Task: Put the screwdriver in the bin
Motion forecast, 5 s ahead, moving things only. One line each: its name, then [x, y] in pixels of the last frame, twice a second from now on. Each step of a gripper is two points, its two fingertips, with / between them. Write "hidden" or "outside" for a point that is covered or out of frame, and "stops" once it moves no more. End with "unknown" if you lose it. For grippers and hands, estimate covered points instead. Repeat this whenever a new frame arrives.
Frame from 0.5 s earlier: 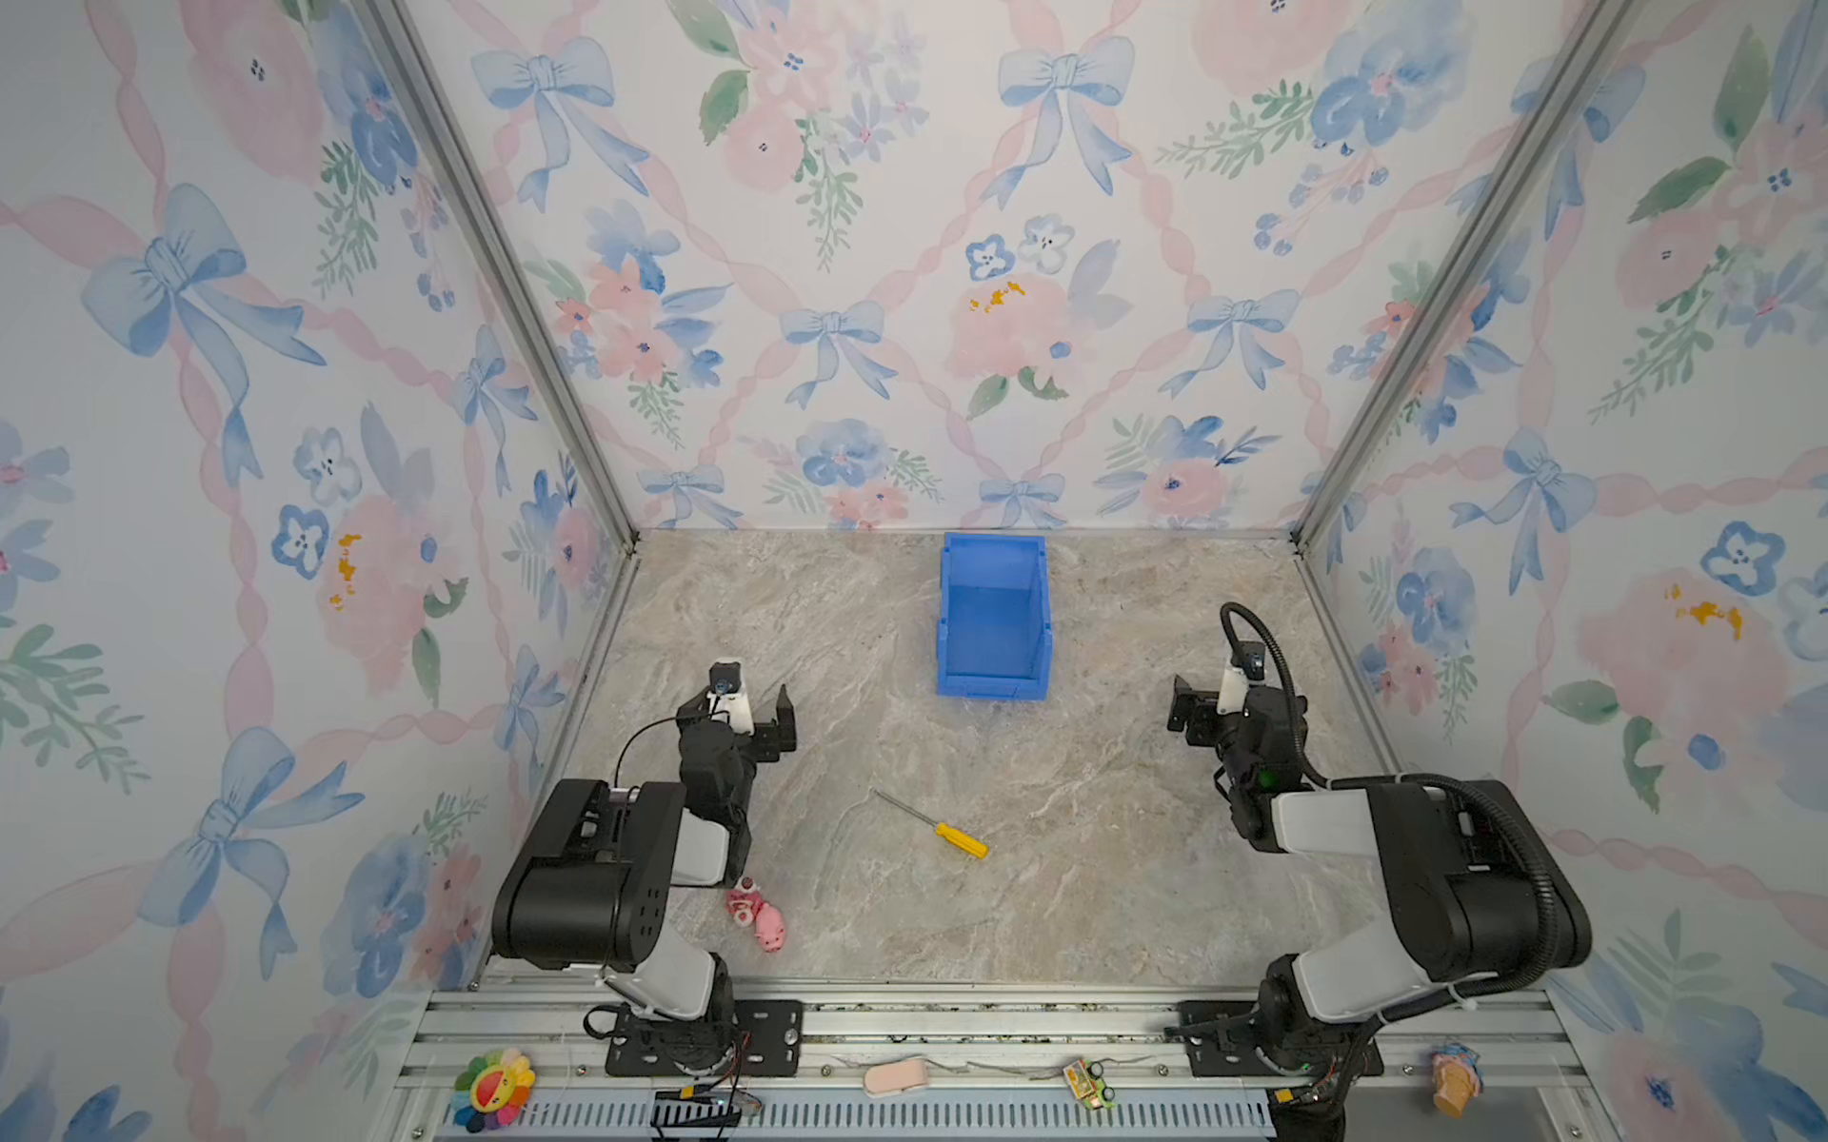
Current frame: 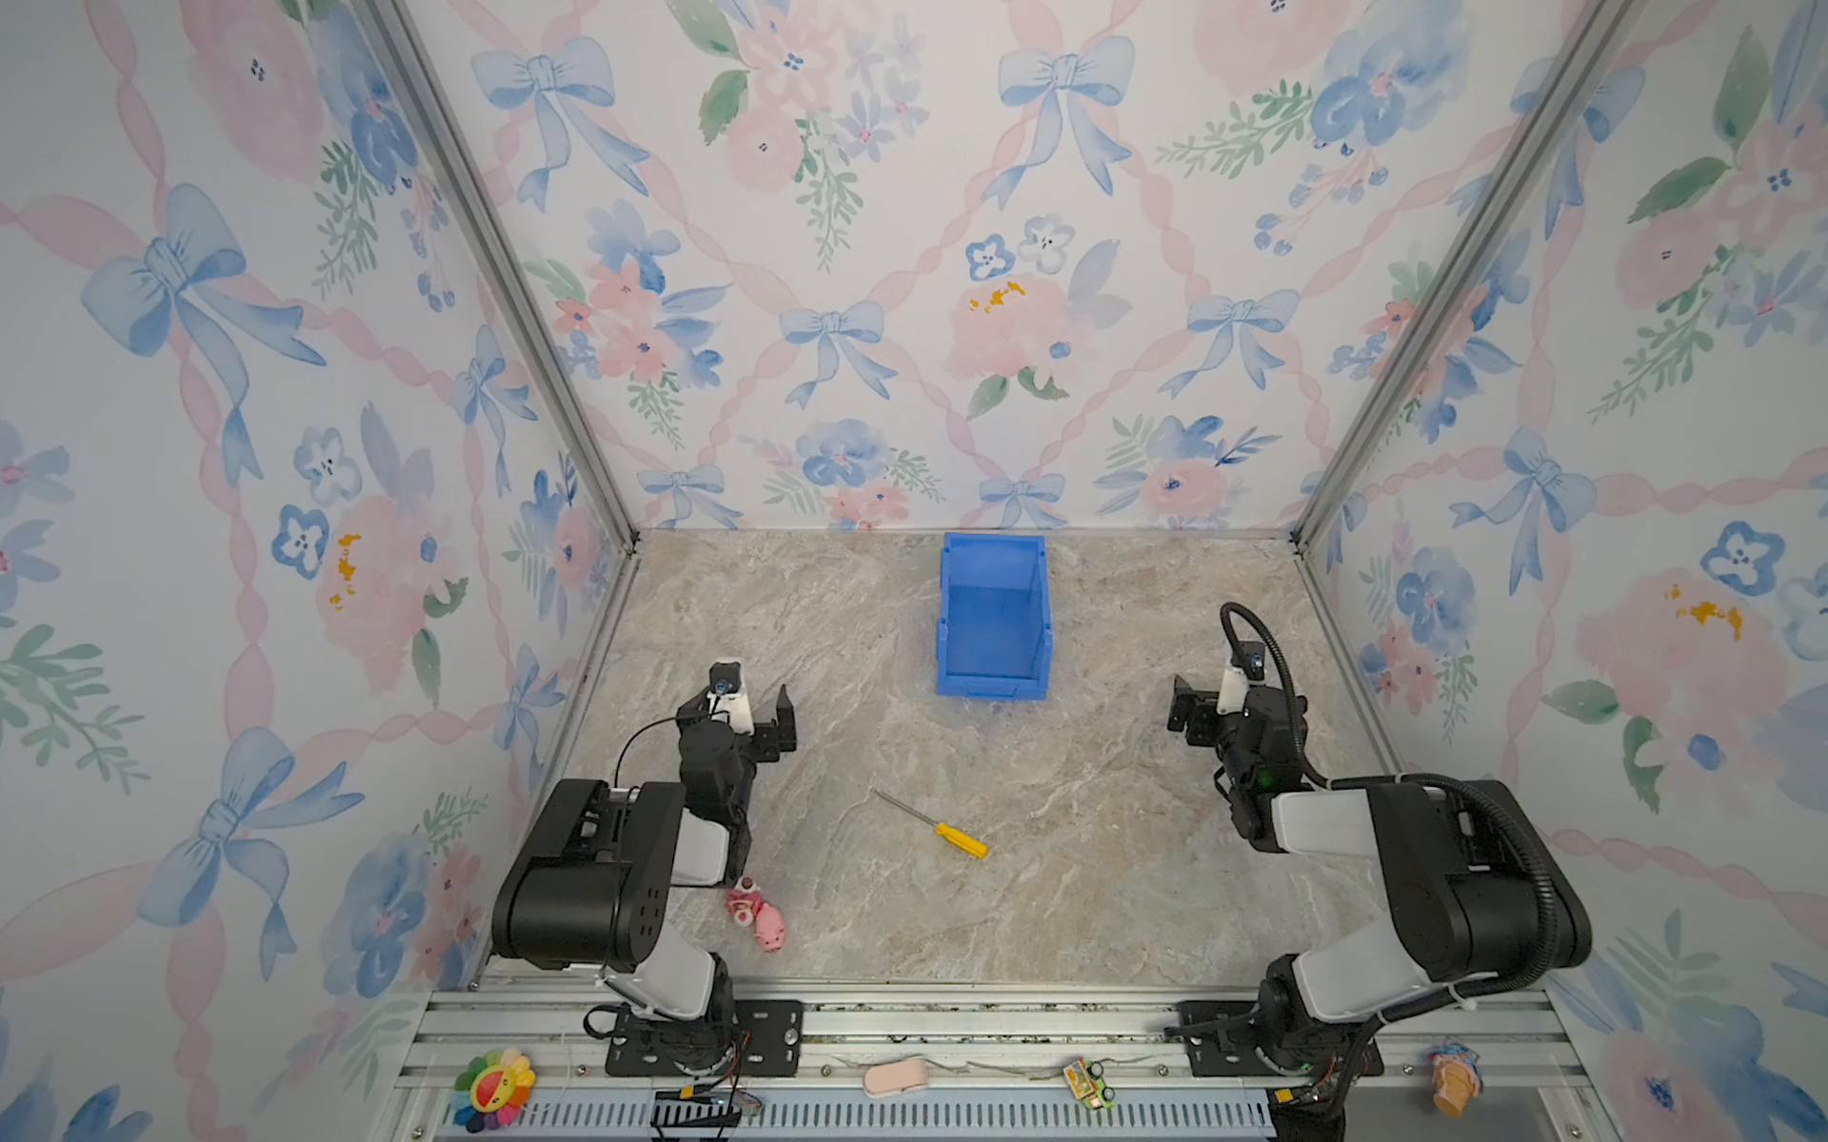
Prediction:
yellow-handled screwdriver: [937, 828] [937, 828] [937, 828] [937, 828] [937, 828] [937, 828] [937, 819] [939, 798] [940, 777] [985, 670] [994, 611]
left gripper: [708, 688]/[783, 685] [713, 687]/[784, 686] [719, 686]/[785, 687] [728, 689]/[789, 692] [754, 708]/[805, 714] [781, 728]/[821, 735] [796, 740]/[830, 748] [794, 741]/[828, 748] [791, 742]/[826, 748] [800, 741]/[833, 747] [813, 737]/[844, 743]
right gripper: [1177, 677]/[1254, 677] [1135, 689]/[1205, 685] [1093, 701]/[1156, 693] [1052, 721]/[1106, 709] [1013, 770]/[1054, 754] [974, 818]/[1002, 800] [953, 842]/[972, 822] [956, 826]/[976, 806] [960, 811]/[980, 791] [991, 708]/[1014, 699] [981, 648]/[1003, 642]

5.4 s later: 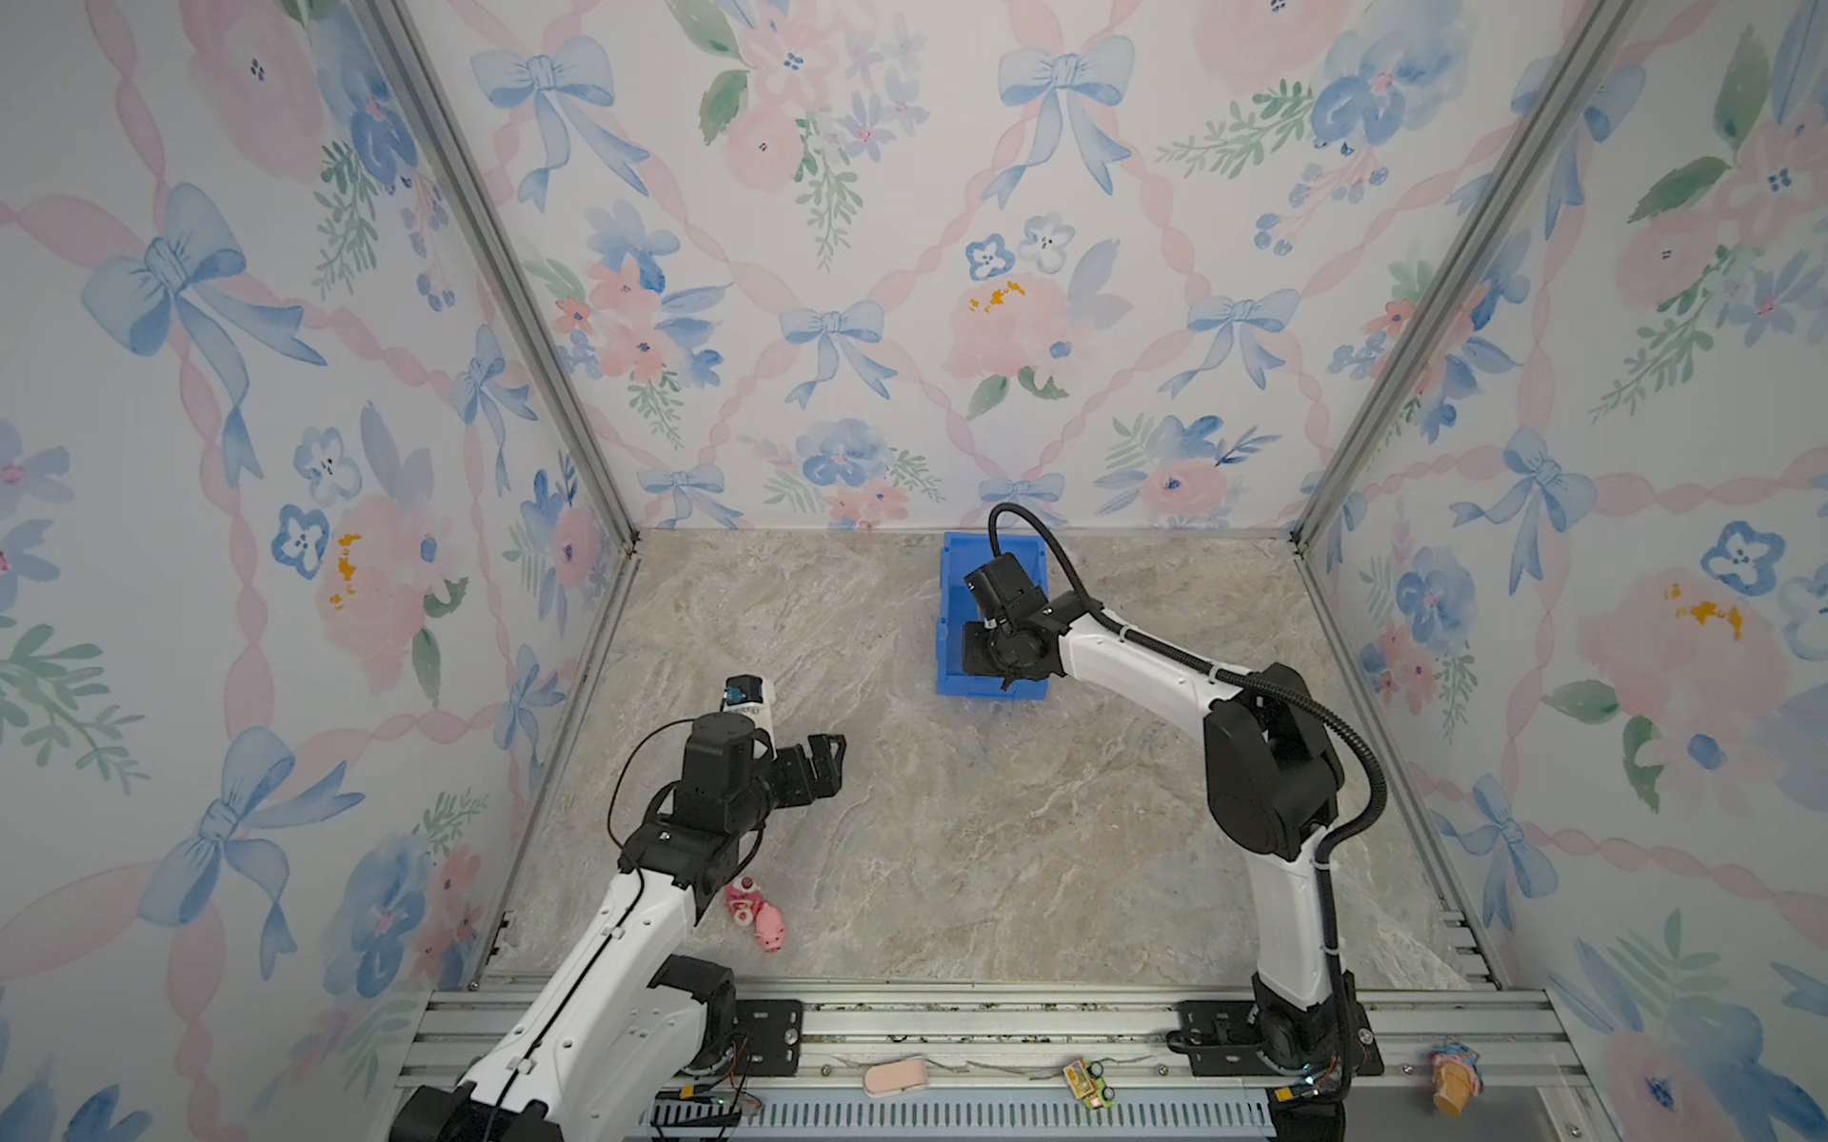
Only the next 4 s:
left gripper: [811, 734]/[843, 739] [814, 736]/[843, 742] [773, 727]/[816, 731] [724, 724]/[787, 721] [699, 740]/[775, 733] [697, 757]/[777, 753] [697, 747]/[777, 744] [708, 711]/[785, 708] [708, 691]/[783, 688]
right gripper: [963, 648]/[983, 642] [955, 646]/[985, 647] [1003, 663]/[1047, 661] [1099, 685]/[1159, 682] [1189, 723]/[1260, 724] [1203, 754]/[1279, 755] [1189, 747]/[1267, 747] [1174, 697]/[1251, 697] [1171, 680]/[1248, 680]

